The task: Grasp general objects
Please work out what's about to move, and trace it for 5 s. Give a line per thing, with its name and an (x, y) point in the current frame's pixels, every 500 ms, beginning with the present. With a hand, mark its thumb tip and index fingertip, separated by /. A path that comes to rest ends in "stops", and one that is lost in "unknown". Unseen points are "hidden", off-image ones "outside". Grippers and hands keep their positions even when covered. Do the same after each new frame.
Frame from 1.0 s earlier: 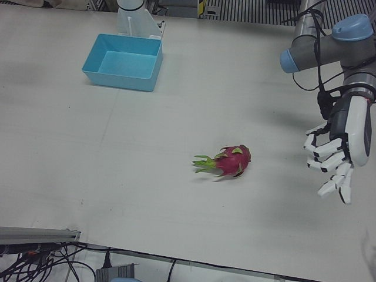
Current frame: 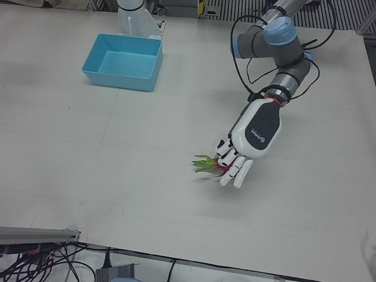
pink dragon fruit: (226, 162) (226, 162) (226, 162) (226, 162) (225, 162) (224, 162) (222, 163) (218, 157) (212, 150) (170, 116) (126, 80)
white five-fingered robot hand: (225, 147)/(217, 154) (208, 157)/(198, 172) (222, 156)/(211, 171) (236, 155)/(225, 170) (234, 155)/(223, 171) (228, 156)/(218, 172) (222, 156)/(212, 173) (216, 151)/(207, 167) (211, 144)/(202, 160) (168, 108)/(155, 119) (122, 71)/(106, 78)

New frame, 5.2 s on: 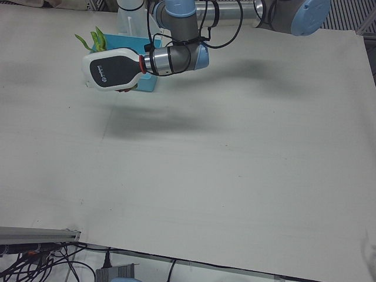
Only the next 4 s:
pink dragon fruit: (110, 68) (99, 34) (97, 22) (97, 20) (107, 49) (110, 59) stops
white five-fingered robot hand: (106, 58)/(89, 63) (96, 28)/(77, 33) (96, 15)/(76, 17) (95, 5)/(72, 4) (92, 3)/(62, 1) (107, 29)/(80, 29) (132, 71)/(113, 74) (157, 113)/(146, 119) (220, 153)/(208, 163)

